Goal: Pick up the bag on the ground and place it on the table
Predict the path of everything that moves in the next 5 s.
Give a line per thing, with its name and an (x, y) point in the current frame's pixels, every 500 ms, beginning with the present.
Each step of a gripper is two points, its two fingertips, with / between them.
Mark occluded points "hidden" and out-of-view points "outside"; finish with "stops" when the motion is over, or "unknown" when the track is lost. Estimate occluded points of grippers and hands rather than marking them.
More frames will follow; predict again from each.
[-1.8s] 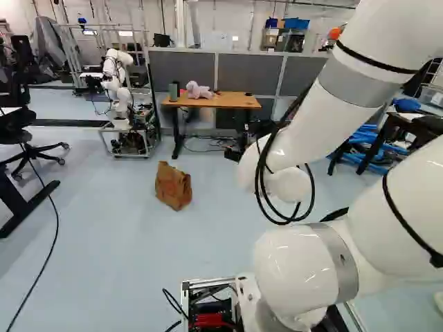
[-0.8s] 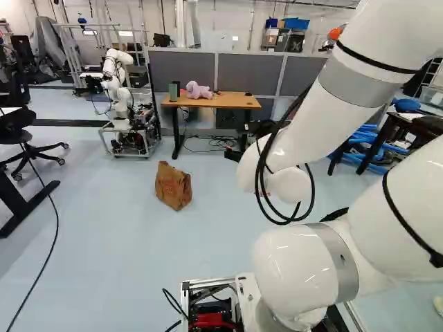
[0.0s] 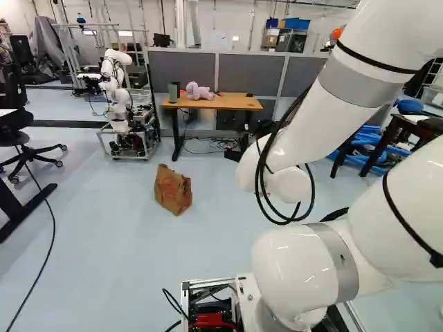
brown paper bag: (173, 190) (177, 193) (187, 194) (199, 194) (211, 198) (225, 203) (230, 210) (230, 217) (229, 224) (229, 231) (230, 235)

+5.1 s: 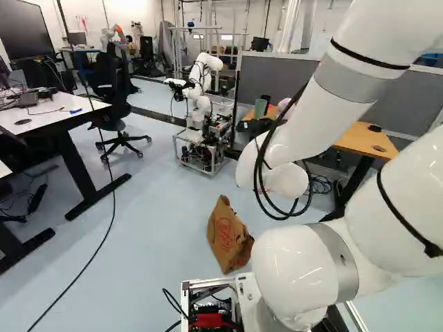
robot's right gripper: (229, 148)/(259, 147) (227, 145)/(256, 145) (225, 142)/(252, 141) (223, 146)/(249, 145) (221, 150)/(245, 149) (219, 155)/(241, 154) (213, 161)/(235, 160) (213, 170)/(234, 168) (213, 179)/(234, 177) (216, 187)/(236, 185) (218, 195)/(239, 193)

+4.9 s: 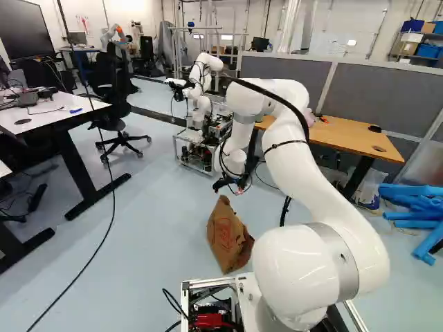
brown paper bag: (230, 235) (230, 235) (230, 235) (230, 235) (230, 235) (230, 235) (230, 236) (230, 237) (231, 235) (232, 231) (233, 226)
robot's right gripper: (218, 194)/(238, 192) (219, 201)/(240, 199) (221, 206)/(241, 204) (221, 212)/(241, 211) (221, 218)/(241, 216) (220, 222)/(241, 220) (224, 223)/(237, 222) (230, 223)/(231, 223) (230, 220)/(231, 220) (230, 216)/(231, 216) (231, 212)/(232, 212)

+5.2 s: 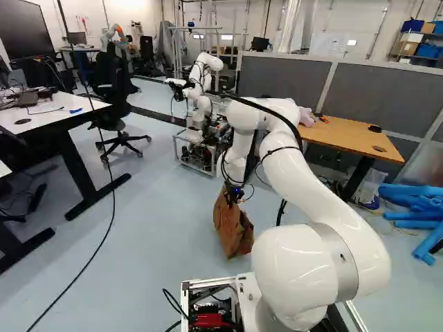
brown paper bag: (233, 224) (233, 220) (234, 215) (234, 211) (235, 207) (236, 203) (236, 199) (237, 196) (239, 193) (240, 190) (241, 186)
robot's right gripper: (231, 211)/(232, 211) (231, 206)/(232, 206) (232, 202)/(233, 202) (232, 197)/(233, 197) (233, 193)/(234, 193) (233, 189)/(234, 189) (234, 185)/(235, 185) (235, 181)/(236, 181) (236, 177)/(237, 177) (237, 173)/(238, 173) (238, 169)/(239, 169)

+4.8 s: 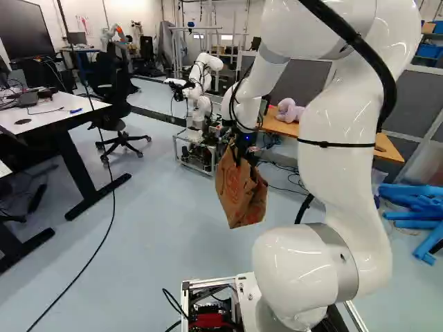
brown paper bag: (241, 187) (242, 183) (243, 178) (245, 172) (246, 166) (248, 158) (250, 149) (252, 140) (253, 132) (253, 124) (254, 117)
robot's right gripper: (238, 171)/(239, 171) (239, 166)/(240, 166) (240, 161)/(241, 161) (241, 154)/(242, 154) (241, 148)/(243, 148) (244, 141)/(245, 141) (246, 132)/(248, 132) (248, 124)/(250, 124) (250, 115)/(251, 115) (250, 107)/(251, 107) (250, 99)/(251, 99)

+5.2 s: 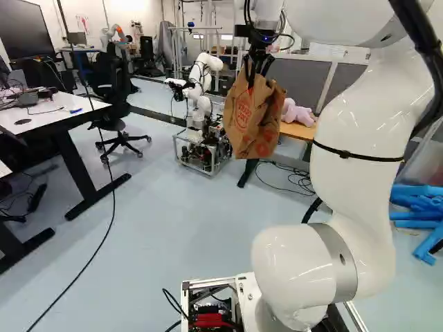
brown paper bag: (254, 114) (255, 108) stops
robot's right gripper: (250, 96)/(251, 96) (251, 88)/(252, 88) stops

